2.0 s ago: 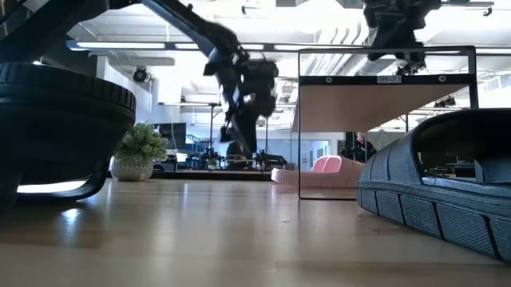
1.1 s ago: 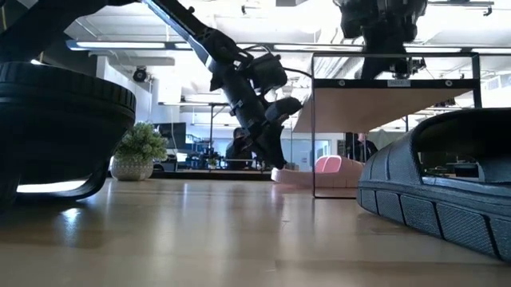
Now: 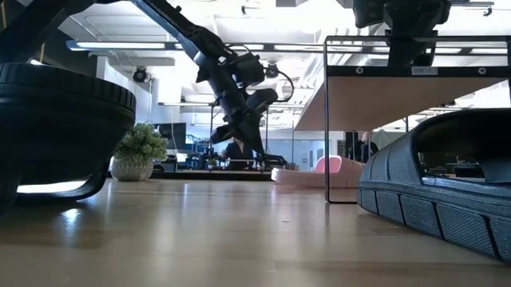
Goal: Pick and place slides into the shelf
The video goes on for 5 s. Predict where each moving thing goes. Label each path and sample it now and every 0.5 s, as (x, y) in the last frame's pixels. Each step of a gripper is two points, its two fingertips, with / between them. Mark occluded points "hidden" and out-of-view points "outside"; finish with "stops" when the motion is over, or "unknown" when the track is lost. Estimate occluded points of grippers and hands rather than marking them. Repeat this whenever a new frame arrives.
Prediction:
black metal shelf with wooden top: (400, 115) (400, 115) (400, 115) (395, 115) (390, 116) stops
robot's left gripper: (261, 149)/(261, 149) (259, 156)/(259, 156) (256, 162)/(256, 162) (254, 163)/(254, 163) (258, 162)/(258, 162) (253, 152)/(253, 152) (239, 95)/(239, 95) (215, 10)/(215, 10) outside outside (109, 92)/(87, 78)
robot's right gripper: (393, 71)/(393, 71) (395, 72)/(395, 72) (422, 97)/(422, 97) (411, 130)/(411, 130) (404, 129)/(404, 129) (414, 128)/(414, 128) (429, 102)/(429, 102) (435, 66)/(435, 66) (436, 59)/(436, 60) stops

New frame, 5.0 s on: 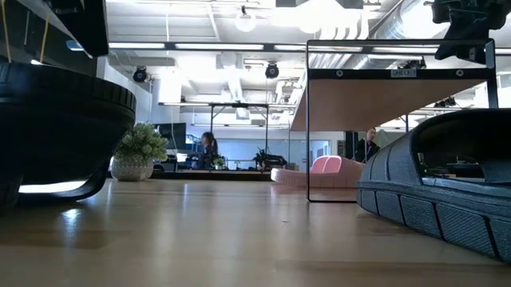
black slide sandal: (61, 128) (57, 144) (60, 151) (61, 150) (61, 145) (61, 145) (61, 145) (65, 159) (72, 158) (82, 116) (165, 55)
robot's left gripper: (109, 92)/(87, 78) (88, 131)/(79, 137) (162, 147)/(162, 147) (151, 48)/(151, 48) outside (27, 101)/outside (93, 106)/(68, 142) (105, 150)/(86, 182) (114, 153)/(111, 164) (140, 73)/(142, 75) outside
robot's right gripper: (436, 59)/(436, 59) (436, 59)/(436, 59) (436, 59)/(436, 59) (437, 59)/(437, 60) (436, 59)/(436, 59) (436, 60)/(436, 60) (434, 63)/(434, 63) (434, 63)/(434, 63) (434, 64)/(434, 64) (433, 66)/(433, 66) (424, 61)/(424, 61)

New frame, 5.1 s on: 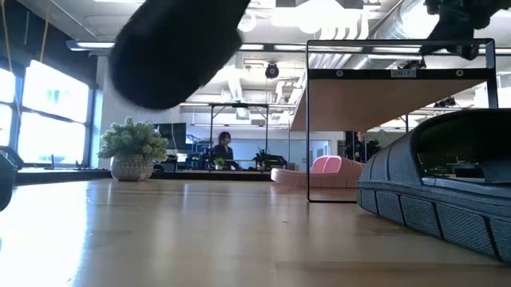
black slide sandal: (182, 43) (220, 2) hidden hidden hidden hidden hidden hidden hidden hidden hidden
robot's right gripper: (419, 54)/(419, 54) outside outside outside outside outside outside outside outside outside outside

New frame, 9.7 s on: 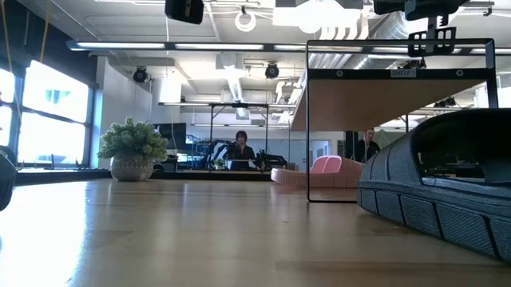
black slide sandal: hidden (327, 0) (323, 0) hidden hidden hidden (319, 11) (280, 53) (241, 95) (244, 151) (273, 159)
robot's left gripper: outside outside outside (255, 5)/outside outside outside outside (182, 17)/(186, 11) (139, 72)/(145, 68) (189, 128)/(193, 123) (225, 147)/(229, 142)
robot's right gripper: outside outside outside outside outside outside outside/(415, 0) outside outside outside outside

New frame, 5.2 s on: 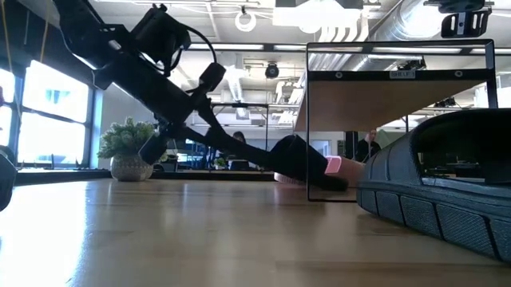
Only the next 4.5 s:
black metal shelf with wooden top: (389, 116) (388, 117) (388, 117) (369, 118) (354, 118) (351, 118) (348, 118) stops
black slide sandal: (281, 161) (284, 160) (288, 160) (291, 161) (307, 160) (325, 160) (330, 162) (329, 162) (328, 166) (328, 170)
robot's left gripper: (225, 150)/(230, 144) (227, 149)/(232, 143) (229, 147)/(233, 142) (228, 149)/(232, 143) (252, 158)/(257, 152) (274, 156)/(279, 150) (279, 160)/(283, 154) (276, 161)/(283, 153) (270, 168)/(285, 152) (262, 178)/(280, 160)
robot's right gripper: outside outside/(431, 12) (428, 76)/(441, 86) (390, 105)/(400, 117) (387, 101)/(396, 114) (387, 100)/(393, 110) (393, 103)/(393, 104) (394, 80)/(394, 80) (381, 6)/(381, 6) (374, 1)/(371, 14)

